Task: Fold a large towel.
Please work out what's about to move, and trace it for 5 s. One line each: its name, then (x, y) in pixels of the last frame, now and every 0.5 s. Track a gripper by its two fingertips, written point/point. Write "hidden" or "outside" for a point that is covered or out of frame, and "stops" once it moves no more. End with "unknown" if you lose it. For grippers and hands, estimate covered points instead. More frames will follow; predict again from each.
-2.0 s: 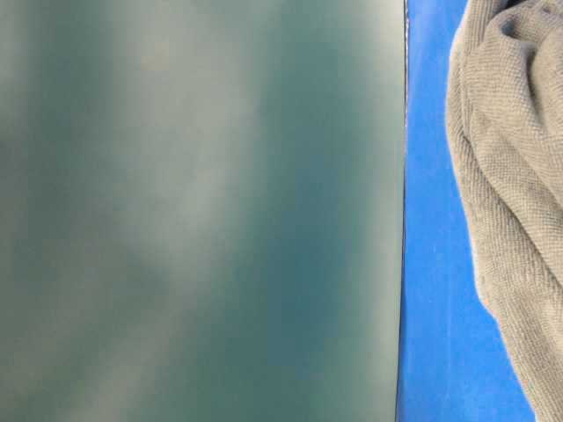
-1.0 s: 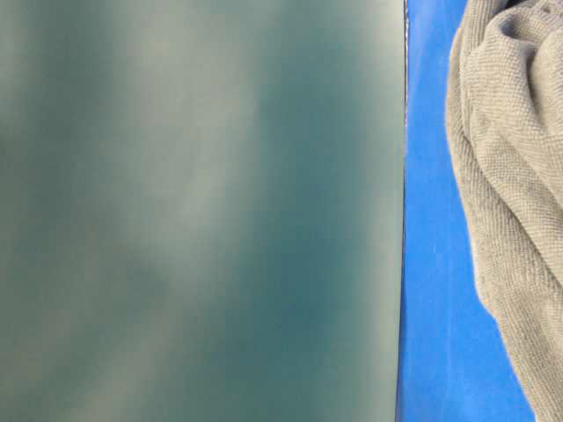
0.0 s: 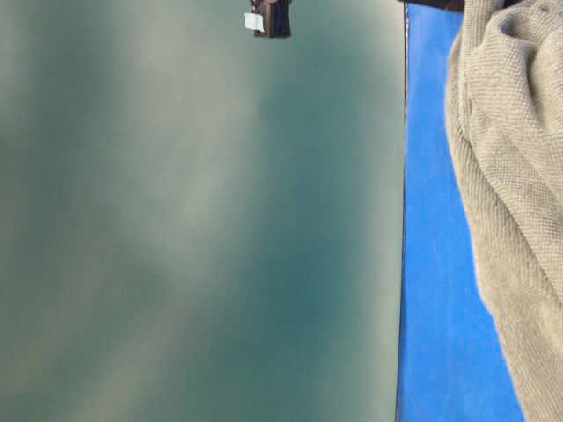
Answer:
large grey-beige towel: (517, 189) (475, 198) (373, 207) (259, 189) (260, 224) (281, 211) (283, 211) (370, 207) (417, 208) (463, 210) (499, 211)
left gripper: outside outside (130, 373)/(133, 383) (0, 332)/(2, 345) outside outside outside (162, 374)/(166, 381) outside outside outside
right gripper: (482, 11)/(501, 5) (309, 5)/(316, 2) (140, 0)/(149, 0) (51, 2)/(58, 0) outside outside outside (132, 9)/(139, 5) outside outside outside

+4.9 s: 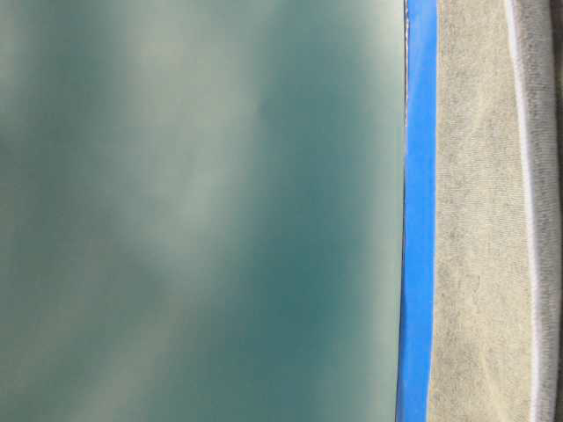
large grey-beige towel: (499, 211) (499, 211) (499, 211) (499, 211) (489, 212) (443, 219) (398, 216) (309, 227) (303, 104) (316, 16) (390, 59)
left gripper: outside outside (367, 383)/(388, 397) (460, 379)/(451, 393) (434, 383)/(432, 391) (303, 414)/(309, 417) outside (40, 215)/(53, 230) (110, 126)/(118, 129) (157, 67)/(162, 62) outside
right gripper: outside outside outside outside outside outside outside (169, 76)/(175, 69) (156, 67)/(162, 61) (148, 62)/(154, 56) outside

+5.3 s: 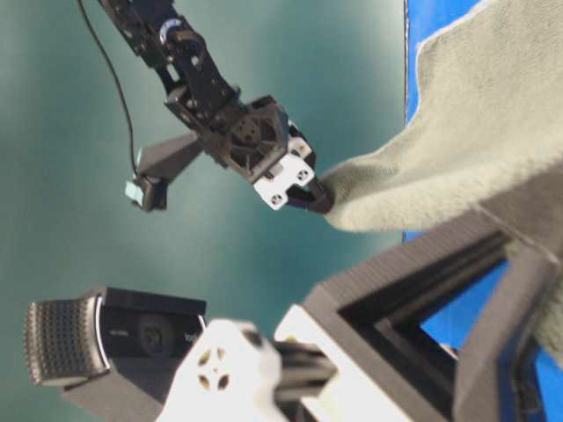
large grey-beige towel: (484, 132) (484, 152) (492, 169) (494, 174) (494, 174) (494, 174) (494, 174) (482, 173) (436, 171) (416, 166) (482, 169)
left gripper: (561, 198)/(561, 229) outside outside outside outside (390, 278)/(392, 306) (435, 254)/(433, 281) (401, 258)/(402, 268) (299, 261)/(301, 271) (294, 275)/(300, 285) (461, 321)/(464, 333)
right gripper: (325, 210)/(332, 202) (281, 186)/(288, 178) (219, 132)/(225, 125) (248, 102)/(254, 95) (322, 83)/(327, 76) (394, 67)/(399, 58) (435, 82)/(437, 63) (404, 85)/(407, 74) (303, 88)/(307, 80) (274, 31)/(280, 24) outside

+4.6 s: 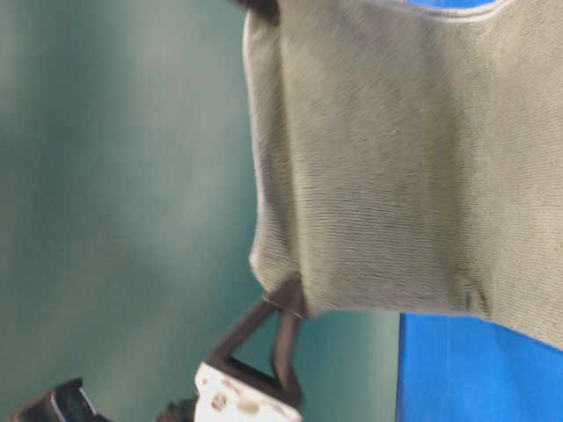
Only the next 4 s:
large grey-beige towel: (413, 165) (494, 170) (524, 174) stops
left gripper: (296, 277)/(302, 288) (490, 328)/(491, 341) (561, 365)/(561, 400) (561, 397)/(561, 420) outside outside outside outside outside

